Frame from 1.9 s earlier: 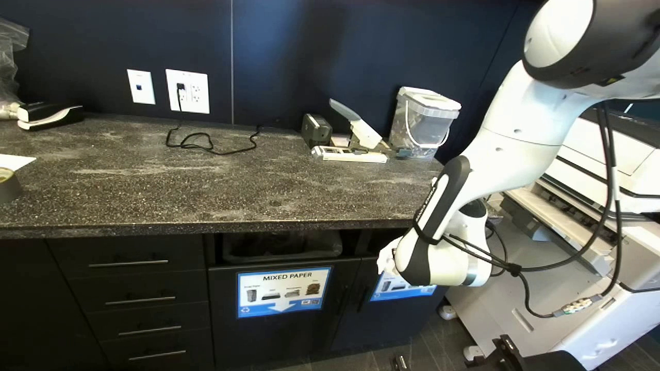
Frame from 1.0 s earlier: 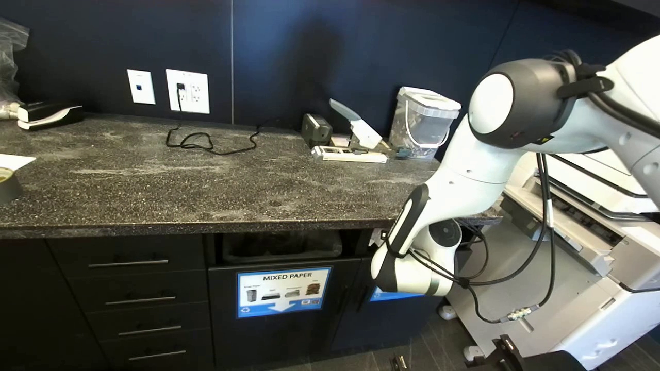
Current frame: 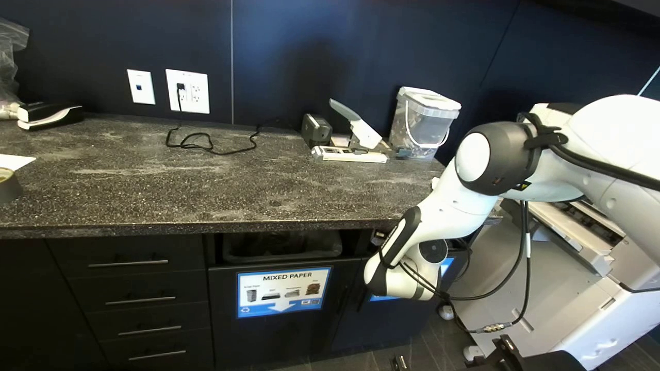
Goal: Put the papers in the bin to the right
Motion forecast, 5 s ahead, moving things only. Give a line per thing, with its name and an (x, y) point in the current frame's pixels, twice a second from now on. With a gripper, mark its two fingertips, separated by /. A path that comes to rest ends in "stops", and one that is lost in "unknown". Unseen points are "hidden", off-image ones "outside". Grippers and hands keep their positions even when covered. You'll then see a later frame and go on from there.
gripper: (385, 236)/(382, 235) (390, 239)/(378, 236) (400, 239)/(377, 237) (404, 241)/(380, 244) (415, 235)/(391, 241) (434, 243)/(409, 252) (477, 222)/(449, 229) (481, 188)/(451, 189) (480, 186)/(451, 181) (473, 188)/(447, 179) (468, 195)/(445, 183)

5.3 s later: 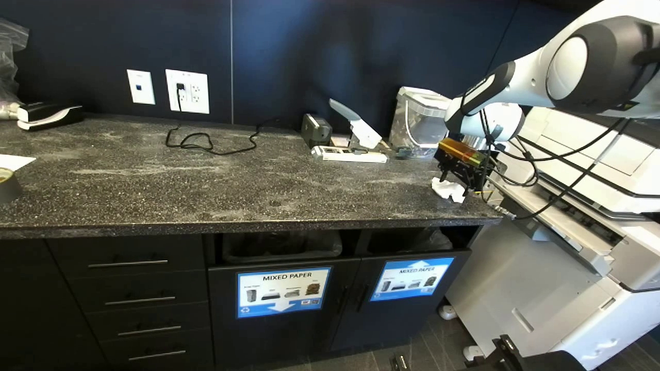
crumpled white paper: (449, 190) (449, 190) (446, 188) (442, 186) (433, 191) (423, 199) (430, 221) (427, 244) (416, 250) (405, 256) (405, 252)
gripper: (465, 195)/(444, 182) (462, 200)/(443, 186) (455, 195)/(446, 188) (445, 191)/(442, 189) (432, 190)/(429, 189) (422, 201)/(419, 200) (429, 225)/(426, 225) (425, 245)/(422, 246) (408, 247)/(405, 247) (402, 257)/(399, 258) (401, 253)/(398, 254)

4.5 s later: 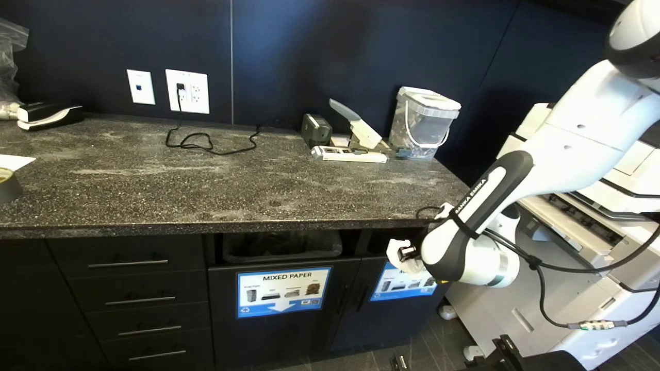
crumpled white paper: (404, 257) (405, 252) (405, 247) (405, 242) (398, 241) (391, 240) (386, 239) hidden hidden hidden hidden
gripper: (403, 258)/(399, 259) (401, 252)/(398, 253) (405, 243)/(401, 243) (405, 246)/(401, 245) (398, 235)/(395, 234) (393, 236)/(390, 236) (396, 236)/(381, 235) (402, 236)/(380, 235) (410, 236)/(386, 238) (419, 243)/(395, 248) (427, 234)/(404, 241)

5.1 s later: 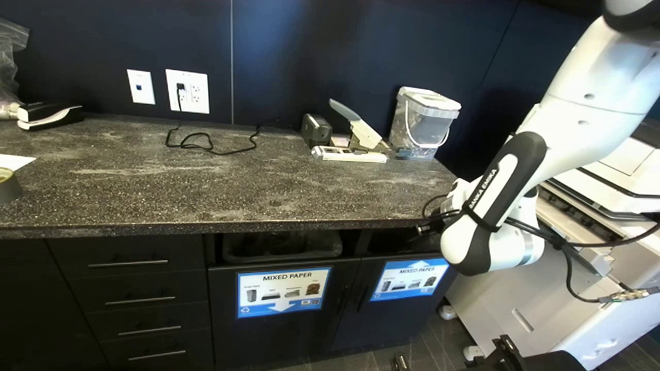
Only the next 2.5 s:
gripper: (430, 231)/(406, 239) (455, 204)/(429, 212) (501, 185)/(473, 195) (547, 141)/(509, 151) (594, 122)/(544, 118) (638, 133)/(586, 122)

